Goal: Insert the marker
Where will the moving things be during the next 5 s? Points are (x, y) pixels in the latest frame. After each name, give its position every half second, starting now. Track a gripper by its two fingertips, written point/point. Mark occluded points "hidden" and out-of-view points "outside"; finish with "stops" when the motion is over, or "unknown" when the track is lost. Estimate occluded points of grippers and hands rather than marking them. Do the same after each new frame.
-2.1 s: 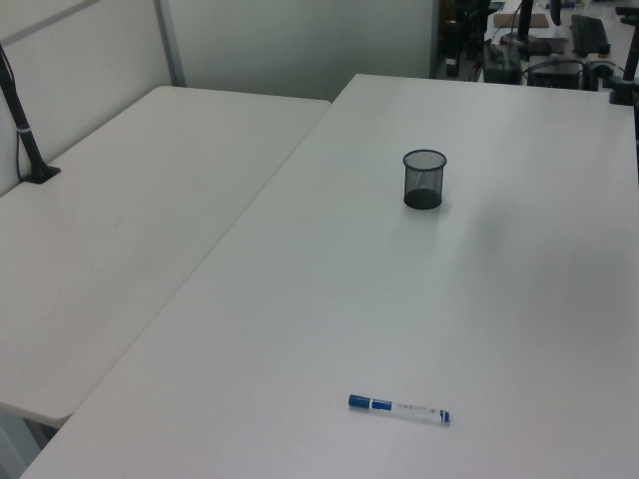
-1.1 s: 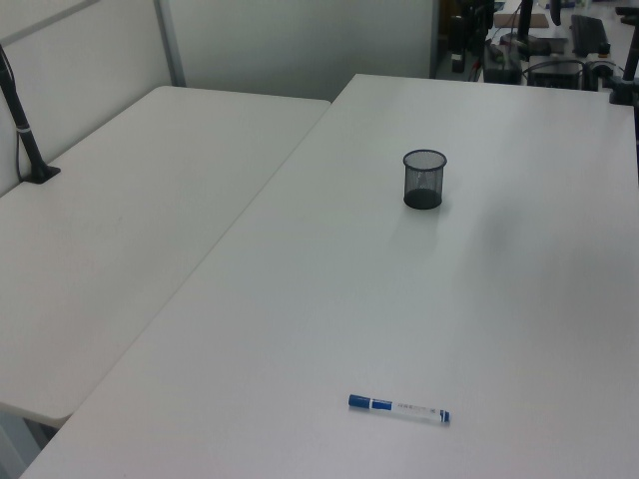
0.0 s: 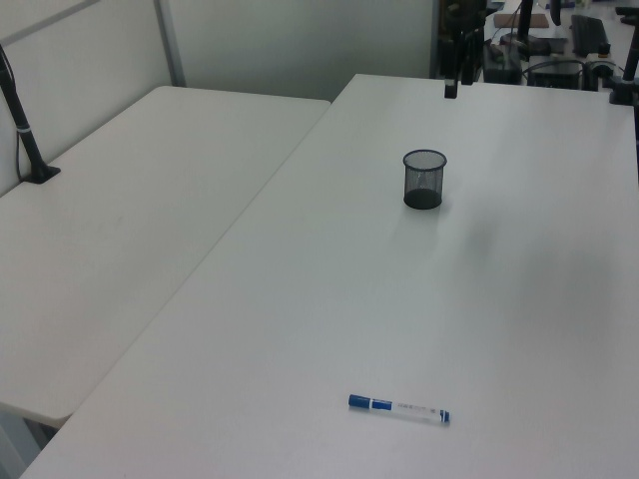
blue and white marker: (399, 408) (399, 408) (399, 408) (399, 408) (399, 408) (399, 408) (399, 408) (400, 403) (405, 388) (411, 367) (415, 351)
gripper: (466, 86)/(451, 99) (437, 128)/(427, 144) (406, 236)/(393, 264) (399, 322)/(382, 359) (393, 366)/(375, 405) (397, 387)/(383, 427) (389, 402)/(384, 417) (387, 403)/(384, 414) (370, 369)/(367, 378) (377, 359)/(369, 378) (376, 342)/(367, 359)

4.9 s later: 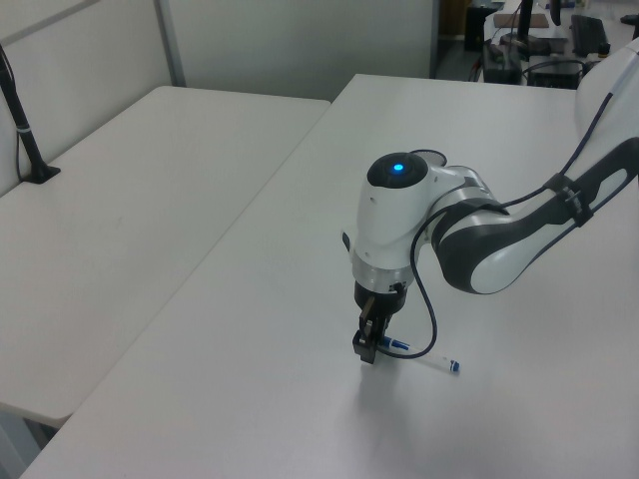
blue and white marker: (413, 352) (419, 348) (417, 350) (417, 350) (419, 347) (416, 338) (406, 313) (394, 262) (393, 200) (398, 141) (402, 113)
gripper: (375, 344)/(366, 362) (374, 336)/(365, 352) (382, 324)/(372, 341) (395, 312)/(379, 331) (403, 331)/(389, 347) (398, 335)/(392, 342) (389, 326)/(383, 332) (373, 255)/(366, 260) (371, 186)/(365, 190) (383, 124)/(376, 127) (389, 100)/(383, 102)

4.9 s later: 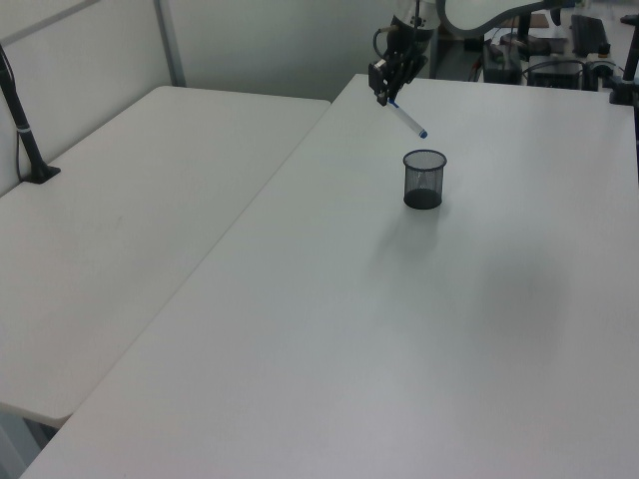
blue and white marker: (401, 114) (409, 111) (412, 124) (415, 136) (415, 145) (415, 152) (421, 165) (423, 171) stops
gripper: (388, 103)/(381, 105) (396, 99)/(390, 101) (400, 112)/(395, 114) (402, 124)/(396, 126) (400, 131)/(395, 133) (400, 137)/(395, 139) (407, 137)/(386, 145) (433, 124)/(405, 134) (456, 102)/(432, 114) (486, 67)/(468, 80) (491, 52)/(474, 64)

